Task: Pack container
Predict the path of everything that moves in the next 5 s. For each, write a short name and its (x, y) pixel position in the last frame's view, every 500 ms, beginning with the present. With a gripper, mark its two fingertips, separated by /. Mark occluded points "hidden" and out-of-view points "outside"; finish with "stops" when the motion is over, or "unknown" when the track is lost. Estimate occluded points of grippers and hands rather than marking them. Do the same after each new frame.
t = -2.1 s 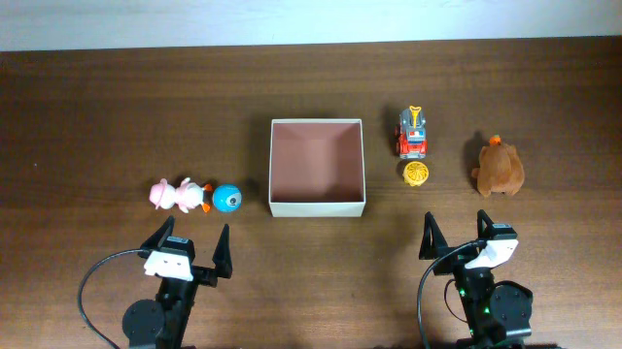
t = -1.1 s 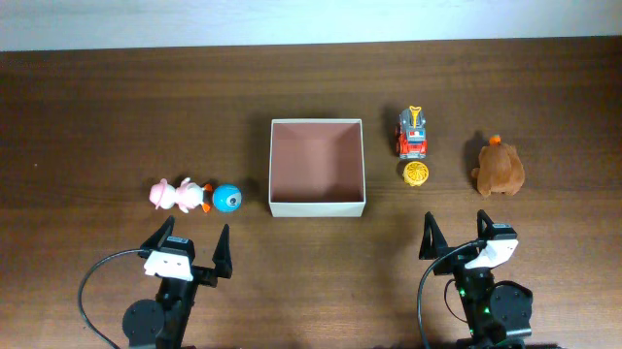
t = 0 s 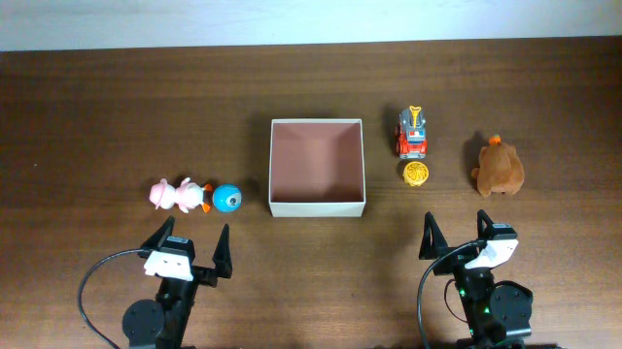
red and grey toy truck: (411, 134) (411, 134) (411, 134) (411, 134) (411, 134) (412, 134) (412, 134) (415, 123) (416, 109) (369, 123) (322, 137)
right gripper: (429, 212)/(481, 210) (435, 203)/(491, 203) (428, 179)/(485, 181) (402, 149)/(450, 150) (394, 152)/(436, 153) (398, 151)/(431, 152) (401, 150)/(430, 151) (404, 136)/(432, 137) (405, 116)/(433, 118) (360, 131)/(388, 130) (315, 145)/(343, 142)

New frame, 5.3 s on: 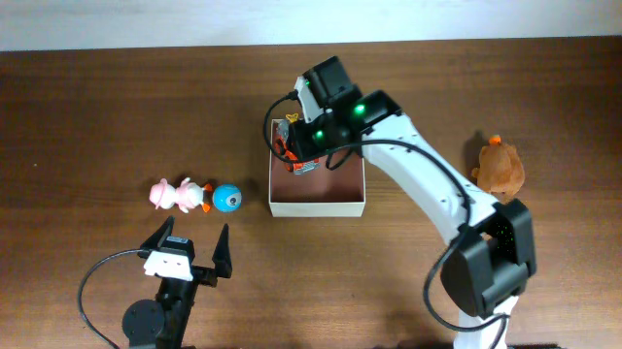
red and grey toy truck: (296, 144) (295, 147) (292, 150) (291, 152) (291, 152) (292, 152) (292, 152) (290, 152) (287, 152) stops
right gripper: (291, 153)/(319, 148) (284, 158)/(313, 155) (279, 161)/(308, 159) (275, 163)/(309, 161) (277, 157)/(317, 153) (287, 157)/(324, 155) (298, 159)/(325, 159) (300, 156)/(325, 156) (300, 153)/(325, 153) (300, 149)/(325, 149) (352, 127)/(391, 129)

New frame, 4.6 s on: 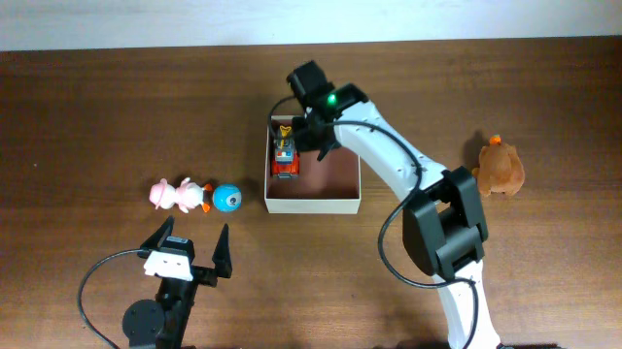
brown plush animal: (499, 168) (499, 168) (499, 168) (499, 168) (499, 168) (496, 158) (490, 130) (469, 110) (388, 116) (325, 124) (329, 141)
right gripper: (300, 148)/(326, 148) (365, 121)/(408, 124) (426, 102)/(481, 109) (466, 115)/(523, 127) (476, 153)/(526, 163) (479, 160)/(516, 165) (486, 136)/(513, 141) (476, 118)/(495, 122) (394, 124)/(414, 125) (329, 132)/(350, 131) (328, 144)/(348, 143)

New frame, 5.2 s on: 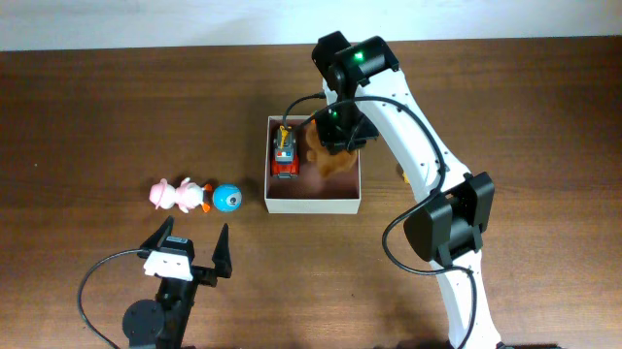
brown plush animal: (331, 148) (334, 150) (334, 150) (333, 152) (326, 155) (322, 157) (321, 158) (321, 159) (322, 159) (327, 157) (328, 156)
right gripper: (328, 149)/(348, 148) (328, 151)/(349, 150) (327, 152)/(348, 151) (323, 154)/(352, 152) (316, 152)/(360, 150) (315, 147)/(359, 145) (309, 147)/(349, 145) (299, 153)/(332, 151) (290, 159)/(316, 157) (297, 162)/(313, 161) (300, 159)/(313, 158)

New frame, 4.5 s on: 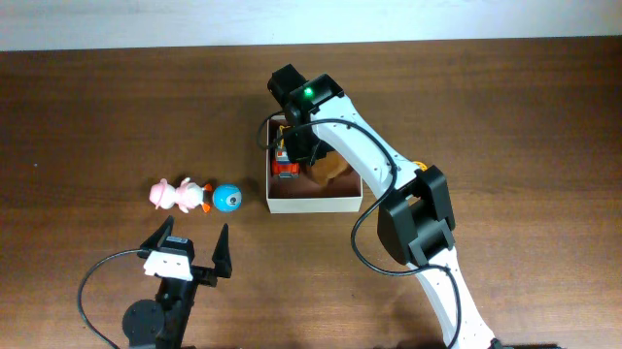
brown plush animal: (327, 157) (328, 156) (330, 155) (337, 155) stops
right gripper: (297, 162)/(313, 161) (300, 159)/(313, 158) (302, 156)/(314, 156) (310, 150)/(321, 150) (315, 147)/(326, 147) (305, 155)/(317, 155) (297, 166)/(310, 165) (296, 173)/(310, 171) (315, 156)/(331, 154) (342, 128)/(359, 127) (356, 121)/(372, 122)

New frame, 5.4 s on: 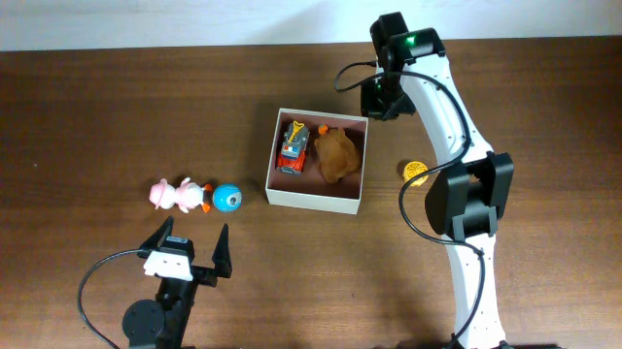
red and grey toy truck: (293, 148) (288, 152) (283, 155) stops
brown plush animal: (336, 154) (331, 153) (325, 153) stops
yellow round toy: (416, 174) (416, 174) (416, 174) (416, 174) (416, 174) (416, 174) (416, 174) (418, 174) (411, 162) (360, 123) (302, 128)
right gripper: (367, 116)/(382, 118) (362, 119)/(390, 120) (356, 122)/(398, 122) (379, 121)/(430, 124) (397, 133)/(449, 137) (398, 155)/(449, 159) (398, 168)/(441, 171) (405, 171)/(433, 173) (399, 158)/(423, 158) (350, 119)/(372, 119) (293, 125)/(314, 125)

